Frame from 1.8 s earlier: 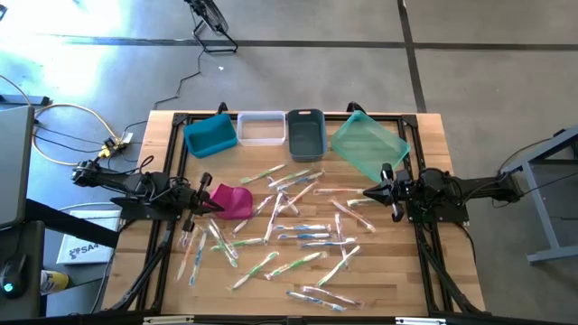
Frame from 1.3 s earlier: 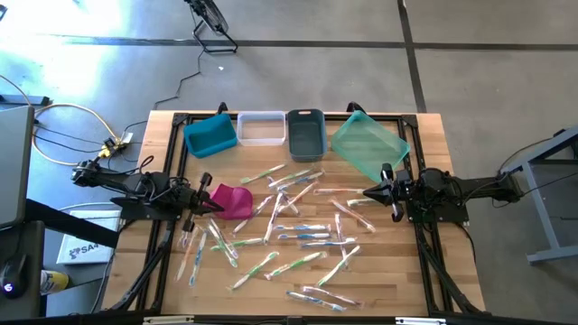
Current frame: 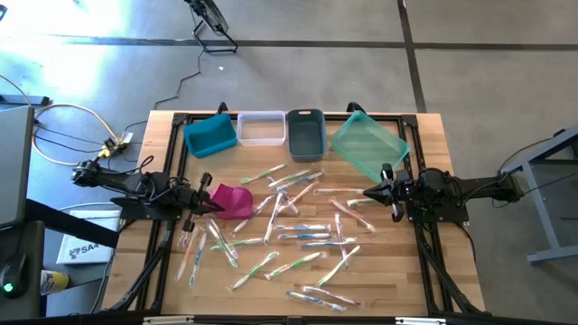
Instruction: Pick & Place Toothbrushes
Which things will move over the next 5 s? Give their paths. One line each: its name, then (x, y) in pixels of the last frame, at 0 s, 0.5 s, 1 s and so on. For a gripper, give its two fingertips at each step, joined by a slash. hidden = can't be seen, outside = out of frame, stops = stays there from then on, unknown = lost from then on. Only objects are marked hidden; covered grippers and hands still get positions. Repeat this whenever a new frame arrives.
robot's left gripper: (225, 212)/(225, 212) (225, 212)/(225, 212) (225, 212)/(225, 212) (225, 212)/(225, 212) (228, 198)/(228, 198) stops

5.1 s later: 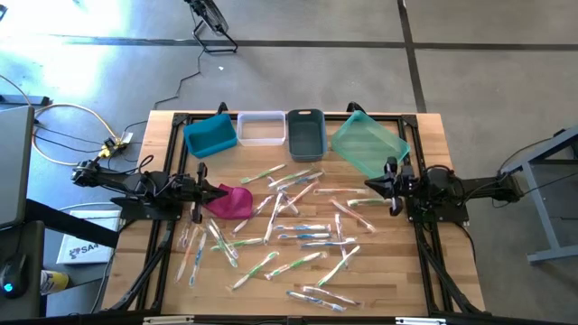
robot's right gripper: (365, 183)/(365, 183) (367, 180)/(367, 180) (365, 180)/(365, 180) (361, 178)/(361, 178) (343, 181)/(343, 181) (338, 183)/(338, 183) (338, 185)/(338, 185) (336, 179)/(336, 179) (334, 182)/(337, 174) (332, 187)/(335, 178) (329, 190)/(331, 181)

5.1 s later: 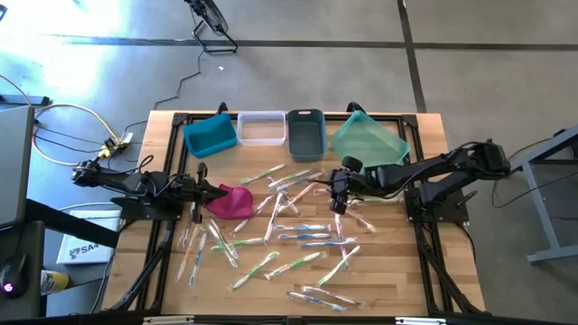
wrapped orange toothbrush: (340, 190) (340, 190) (340, 190) (340, 190) (340, 190) (341, 194) (342, 196) (342, 195) (339, 189) (337, 180) (338, 173)
wrapped green toothbrush: (375, 200) (375, 200) (375, 200) (375, 200) (375, 200) (375, 208) (376, 213) stops
robot's right gripper: (327, 190)/(330, 181) (326, 187)/(329, 178) (327, 192)/(330, 184) (330, 194)/(333, 186) (330, 194)/(333, 187) (331, 193)/(332, 191) (331, 193)/(332, 192) (331, 192)/(331, 191) (327, 186)/(328, 185) (325, 179)/(326, 178) (332, 162)/(333, 161)

